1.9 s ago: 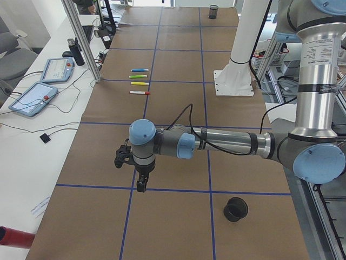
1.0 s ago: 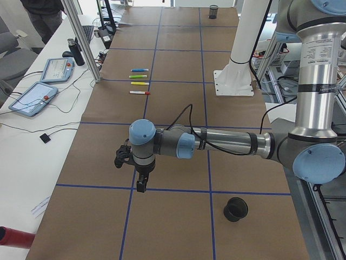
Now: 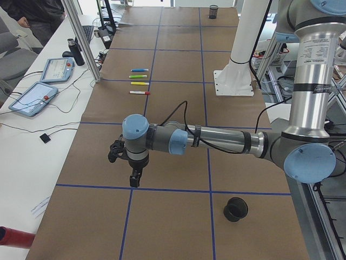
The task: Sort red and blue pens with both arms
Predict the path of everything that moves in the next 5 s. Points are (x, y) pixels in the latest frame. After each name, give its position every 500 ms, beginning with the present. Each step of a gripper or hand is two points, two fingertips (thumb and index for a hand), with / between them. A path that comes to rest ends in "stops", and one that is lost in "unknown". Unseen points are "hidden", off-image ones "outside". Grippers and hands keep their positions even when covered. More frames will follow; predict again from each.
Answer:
hand on the left: (28, 24)/(29, 28) outside outside outside outside outside outside outside outside outside (69, 41)/(72, 45)
hand on the right: outside (67, 23)/(70, 27) (74, 22)/(77, 26) (82, 21)/(85, 24) outside outside outside outside outside outside outside
robot's left gripper: (137, 185)/(143, 167) (123, 163)/(132, 147) (118, 131)/(126, 118) (127, 104)/(132, 93) (133, 95)/(136, 85) (138, 93)/(140, 85) (141, 95)/(144, 87) (143, 95)/(145, 90) stops
robot's right gripper: (163, 4)/(164, 1) (163, 5)/(164, 3) (164, 11)/(164, 8) (157, 12)/(158, 9) (154, 18)/(155, 14) (152, 23)/(153, 19) (150, 25)/(152, 22) stops

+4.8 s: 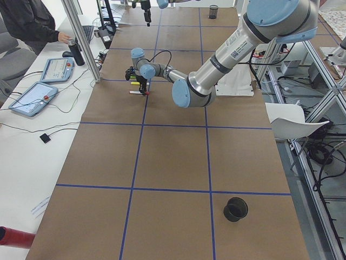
white pen with red cap: (139, 93) (139, 91) (136, 91) (133, 92) (130, 97) (128, 106) (128, 110) (127, 112) (127, 115) (128, 118) (130, 124)
hand on the left: (70, 37)/(72, 42) (69, 47)/(72, 50) (68, 50)/(72, 54) (68, 50)/(72, 54) (68, 47)/(72, 51) (69, 40)/(72, 45) (67, 32)/(69, 36) (64, 22)/(66, 27) (63, 16)/(64, 21) outside outside
robot's left gripper: (144, 95)/(145, 92) (144, 94)/(145, 92) (142, 89)/(142, 88) (139, 92)/(139, 90) (136, 96)/(136, 94) (134, 106)/(134, 104) (135, 112)/(134, 110) (134, 113)/(134, 111) (135, 116)/(135, 114) (136, 119)/(136, 117) (136, 119)/(136, 117)
robot's right gripper: (150, 28)/(151, 24) (150, 28)/(151, 24) (147, 28)/(148, 24) (142, 39)/(143, 34) (140, 51)/(142, 46) (140, 58)/(141, 52) (140, 64)/(142, 58) (144, 69)/(145, 64) (145, 72)/(146, 68) (146, 73)/(147, 69) (146, 72)/(146, 70)

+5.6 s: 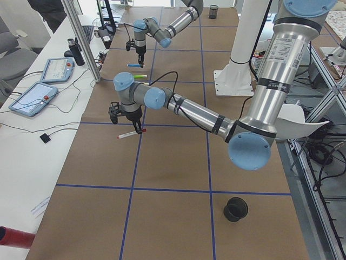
white pen with red cap: (132, 134) (145, 159) (160, 182) (183, 187) (206, 191) (221, 194) hidden hidden hidden hidden (237, 205)
blue pen: (136, 66) (134, 58) (133, 49) (135, 36) (137, 22) (139, 13) (141, 11) (142, 10) (144, 9) (147, 7) (152, 5)
robot's left gripper: (140, 134)/(139, 132) (148, 160)/(148, 158) (169, 184)/(168, 181) (188, 203)/(188, 200) (216, 200)/(214, 197) (234, 185)/(232, 183) (240, 182)/(236, 180) (241, 186)/(237, 184) (242, 188)/(238, 187) (246, 191)/(230, 185) (232, 189)/(213, 180)
robot's right gripper: (142, 68)/(142, 67) (140, 61)/(141, 60) (141, 51)/(141, 50) (141, 36)/(141, 34) (142, 20)/(141, 19) (147, 13)/(146, 12) (148, 11)/(147, 10) (149, 11)/(148, 10) (150, 11)/(150, 10) (153, 10)/(152, 8) (157, 5)/(157, 4)

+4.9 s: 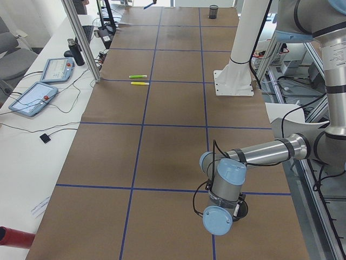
blue pen: (149, 5) (166, 4) (182, 3) (198, 1) (204, 1) (210, 1) (214, 3) (214, 8) (214, 10) stops
hand on the left: (88, 2)/(86, 5) (85, 4)/(84, 7) (82, 6)/(81, 10) (79, 8)/(78, 12) (52, 28)/(52, 32) (25, 49)/(25, 53) (5, 64)/(5, 69) (5, 63)/(5, 68) outside outside outside
robot's left gripper: (237, 190)/(217, 181) (199, 183)/(183, 169) (173, 170)/(160, 153) (161, 169)/(150, 150) (156, 169)/(147, 150) (154, 164)/(145, 144) (155, 163)/(146, 143) (155, 163)/(146, 144) (154, 164)/(145, 144) (153, 179)/(148, 159) (149, 187)/(147, 166)
robot's right gripper: (156, 6)/(155, 5) (170, 3)/(170, 2) (189, 2)/(188, 1) (205, 0)/outside outside outside outside outside outside outside outside

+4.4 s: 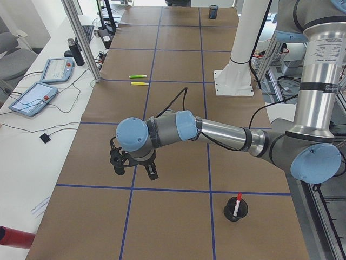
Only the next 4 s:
robot's left gripper: (154, 173)/(147, 153) (151, 188)/(147, 167) (146, 181)/(145, 161) (145, 180)/(144, 161) (144, 183)/(143, 163) (143, 181)/(142, 162) (148, 187)/(147, 167) (152, 191)/(150, 171) (152, 191)/(150, 171)
robot's right gripper: outside outside outside (170, 0)/outside (165, 6)/(168, 3) stops

